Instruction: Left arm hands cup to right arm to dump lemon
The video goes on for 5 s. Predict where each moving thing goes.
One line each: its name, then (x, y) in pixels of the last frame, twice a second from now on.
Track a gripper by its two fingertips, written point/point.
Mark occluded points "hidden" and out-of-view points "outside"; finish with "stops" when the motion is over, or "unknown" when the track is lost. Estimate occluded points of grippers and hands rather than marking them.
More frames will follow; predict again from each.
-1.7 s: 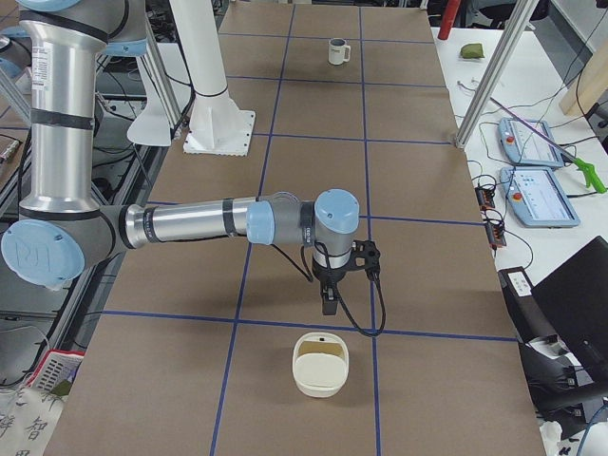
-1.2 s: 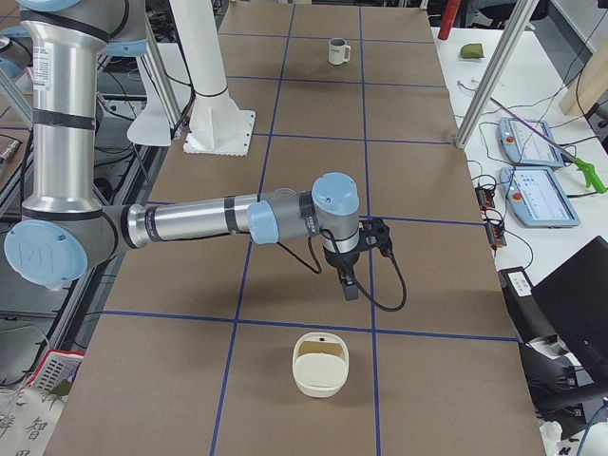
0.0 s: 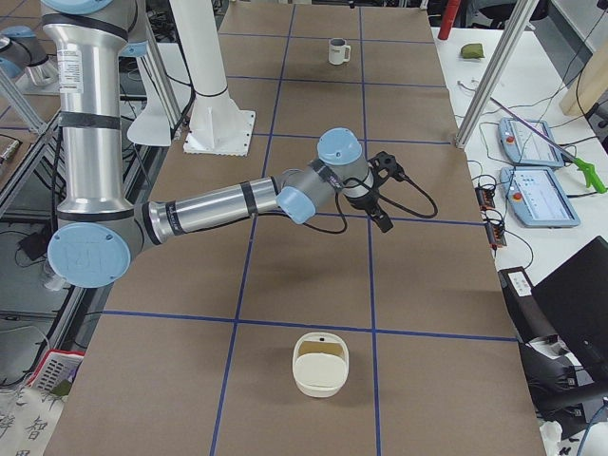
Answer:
white mug: (338, 51) (338, 51) (338, 51) (339, 52) (339, 52) (353, 49) (367, 45) (377, 47) (380, 57) (377, 61) (373, 63)
robot's left gripper: (358, 0)/(352, 8) (348, 26)/(345, 33) (343, 34)/(340, 42) (340, 41)/(339, 44) (339, 43)/(339, 43) (348, 34)/(348, 34) (369, 29)/(369, 30) (376, 40)/(376, 40) (377, 49)/(377, 49) (376, 50)/(376, 50) (371, 54)/(371, 54)
robot's right gripper: (366, 209)/(386, 231) (368, 196)/(386, 217) (368, 196)/(386, 216) (367, 196)/(385, 217) (369, 194)/(387, 214) (384, 168)/(405, 185) (398, 133)/(421, 143) (391, 101)/(412, 105) (376, 80)/(394, 82) (359, 71)/(376, 74) (354, 69)/(371, 73)

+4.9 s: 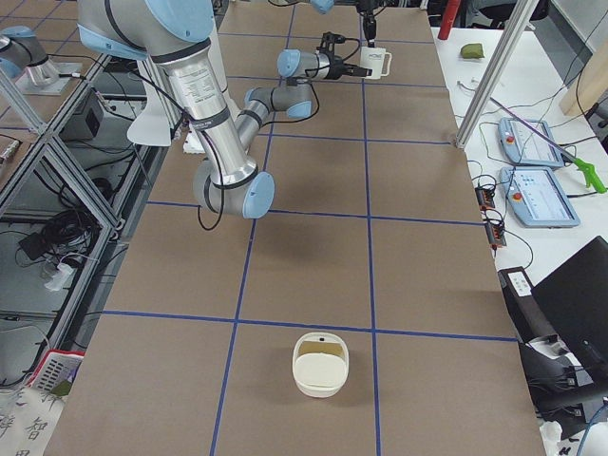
white mug: (374, 63) (370, 64) (365, 66) (362, 68) (360, 69) (362, 72) (371, 77) (379, 83) (374, 109) (365, 140) (354, 176)
robot's left gripper: (372, 52)/(372, 52) (366, 56)/(366, 56) (362, 57)/(362, 57) (359, 58)/(359, 58) (357, 58)/(357, 58) (357, 57)/(358, 57) (363, 40)/(365, 39) (373, 29)/(372, 32) (376, 18)/(370, 24) (375, 6)/(367, 13) (372, 4)/(364, 11)
robot's right gripper: (355, 69)/(371, 73) (354, 70)/(370, 74) (354, 71)/(370, 75) (354, 71)/(370, 75) (355, 70)/(371, 74) (354, 77)/(368, 82) (356, 80)/(368, 90) (372, 79)/(380, 95) (381, 92)/(389, 110) (370, 121)/(378, 140) (349, 171)/(357, 195)

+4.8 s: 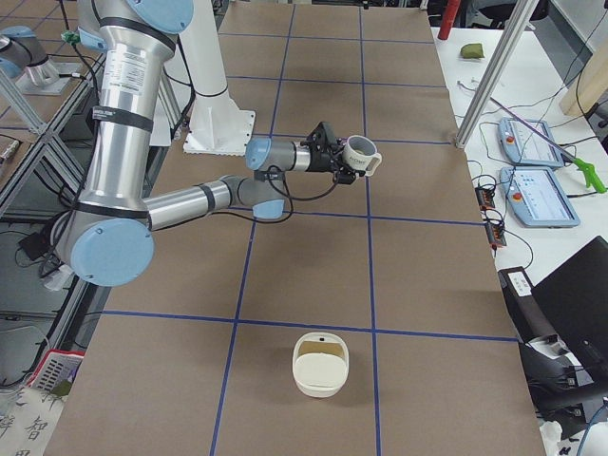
white mug: (361, 156) (347, 197) (336, 241) (328, 286) (326, 294) (325, 293) (328, 288) (329, 291) (328, 290) (324, 287) (319, 283)
yellow-green lemon: hidden (337, 216) (333, 240) (326, 283) hidden hidden hidden hidden hidden hidden hidden
robot's right gripper: (359, 146)/(367, 168) (343, 195)/(349, 221) (331, 249)/(332, 280) (334, 273)/(329, 303) (336, 277)/(329, 300) (335, 277)/(329, 290) (339, 281)/(334, 282) (339, 289)/(335, 280) (340, 292)/(336, 277) (336, 290)/(332, 274) (329, 276)/(324, 276)

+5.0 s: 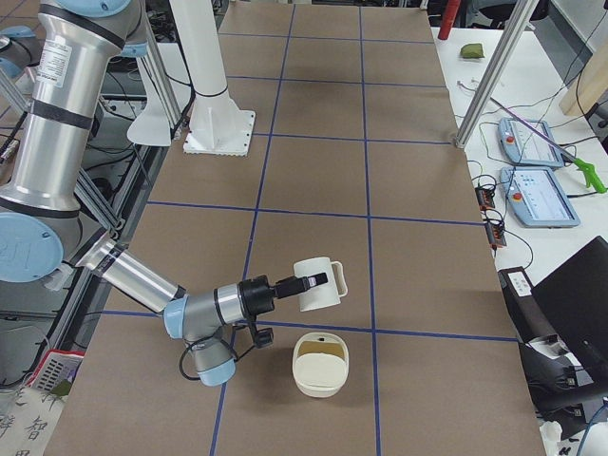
white mug: (318, 283) (312, 277) (323, 273) (337, 268) (350, 263) (380, 223) (410, 181) (400, 146) (388, 116) (374, 97) (365, 87)
robot's left gripper: (372, 0)/(364, 7) (371, 1)/(363, 8) (370, 1)/(363, 8) (370, 1)/(364, 8) outside/(367, 4) (372, 7)/(372, 12) (367, 25)/(370, 28) (361, 41)/(367, 44) (361, 46)/(372, 47) (359, 51)/(370, 52) (355, 57)/(365, 58)
robot's right gripper: (328, 274)/(323, 276) (317, 258)/(315, 277) (305, 250)/(308, 278) (313, 251)/(321, 283) (339, 257)/(353, 285) (389, 226)/(408, 250) (402, 179)/(419, 198) (396, 143)/(410, 158) (383, 114)/(394, 125) (373, 99)/(382, 103) (365, 91)/(373, 95)

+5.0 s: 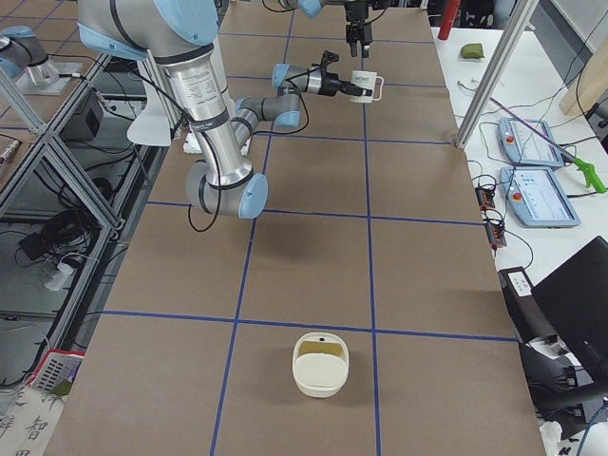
white mug: (365, 86) (363, 85) (362, 85) (361, 85) (361, 84) (360, 84) (360, 84) (362, 84) (363, 85) (372, 82) (376, 80)
robot's left gripper: (355, 57)/(365, 58) (357, 68)/(363, 69) (356, 72)/(359, 73) (355, 73)/(358, 74) (355, 74)/(357, 74) (356, 74)/(356, 74) (356, 75)/(356, 75) (356, 74)/(357, 74) (358, 74)/(358, 74) (368, 72)/(368, 72) (378, 70)/(378, 70)
robot's right gripper: (365, 90)/(373, 94) (362, 88)/(370, 92) (362, 87)/(370, 92) (361, 87)/(369, 91) (360, 87)/(368, 91) (360, 87)/(368, 91) (358, 87)/(367, 92) (351, 86)/(359, 91) (338, 83)/(345, 88) (334, 77)/(341, 83) (342, 71)/(350, 78)

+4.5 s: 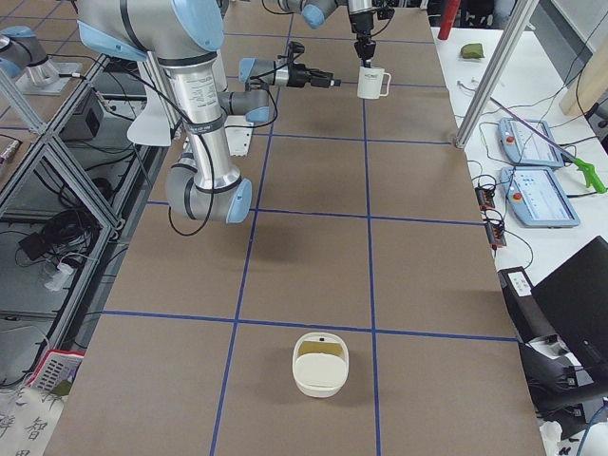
white mug: (371, 83) (376, 80) (380, 78) (374, 69) (363, 58) (353, 49) (349, 51) stops
robot's left gripper: (367, 72)/(367, 73) (378, 70)/(378, 70) (379, 67)/(379, 67) (374, 61)/(374, 61) (365, 49)/(365, 49) (355, 37)/(355, 38) (348, 38)/(348, 39) (348, 43)/(348, 43) (351, 35)/(347, 41) (358, 5)/(354, 13) outside
robot's right gripper: (334, 78)/(341, 84) (340, 71)/(349, 78) (371, 82)/(381, 88) (392, 104)/(404, 116) (396, 128)/(406, 145) (399, 149)/(410, 169) (405, 172)/(420, 195) (405, 191)/(421, 216) (407, 205)/(420, 231) (404, 226)/(417, 255) (388, 256)/(397, 286)

